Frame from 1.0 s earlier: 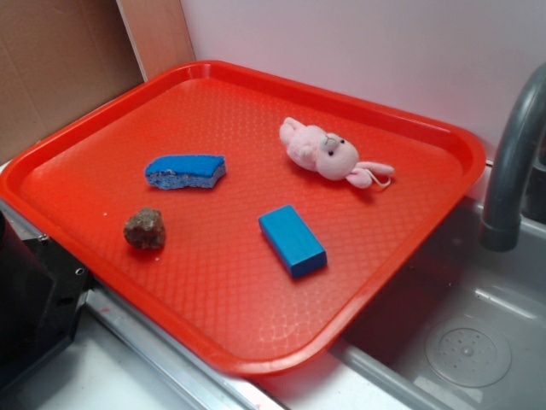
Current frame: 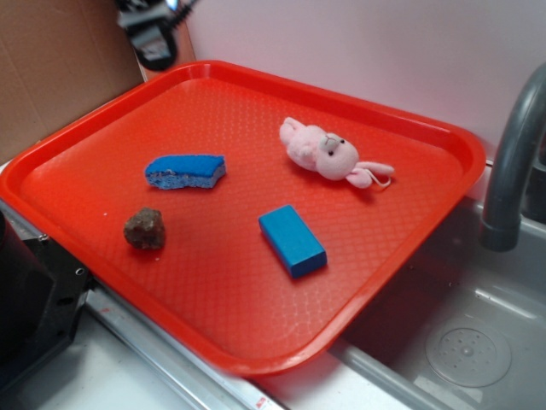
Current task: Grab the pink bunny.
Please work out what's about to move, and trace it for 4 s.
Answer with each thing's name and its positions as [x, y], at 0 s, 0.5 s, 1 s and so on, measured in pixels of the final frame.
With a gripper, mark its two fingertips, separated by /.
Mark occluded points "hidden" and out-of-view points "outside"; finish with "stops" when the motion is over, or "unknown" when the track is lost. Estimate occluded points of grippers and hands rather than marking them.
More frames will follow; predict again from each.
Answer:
pink plush bunny: [328, 154] [328, 154] [328, 154] [330, 155] [334, 156] [261, 103] [142, 26] [95, 12] [106, 10]
robot's right gripper: [164, 7]/[168, 46] [243, 73]/[241, 113] [244, 73]/[243, 113] [312, 97]/[308, 142] [360, 148]/[348, 190] [291, 97]/[290, 130] [151, 23]/[174, 37] [87, 14]/[128, 18] [114, 12]/[155, 19]

